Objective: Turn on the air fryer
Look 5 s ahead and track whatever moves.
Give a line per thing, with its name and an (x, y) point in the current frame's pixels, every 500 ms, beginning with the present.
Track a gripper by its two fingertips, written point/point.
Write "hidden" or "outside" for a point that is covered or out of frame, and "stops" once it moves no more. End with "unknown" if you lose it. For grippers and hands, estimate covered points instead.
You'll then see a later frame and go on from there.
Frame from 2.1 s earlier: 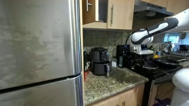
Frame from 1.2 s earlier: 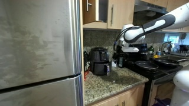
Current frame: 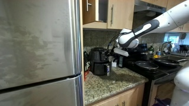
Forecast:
gripper: (113, 62)/(106, 60) (113, 59)/(107, 59) (113, 59)/(106, 59) (114, 55)/(109, 57) (112, 57)/(108, 59) (111, 57)/(107, 59) (113, 60)/(109, 62) (106, 52)/(102, 53) (107, 53)/(102, 54) (112, 60)/(107, 60) (109, 61)/(103, 62)

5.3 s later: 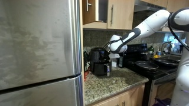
gripper: (105, 62)/(100, 63) (104, 61)/(99, 61) (105, 61)/(99, 62) (103, 61)/(97, 61) (102, 62)/(96, 63) (102, 62)/(97, 62) (104, 53)/(98, 53) (105, 54)/(99, 53) (106, 58)/(100, 58) (105, 60)/(99, 60) (103, 60)/(97, 60)

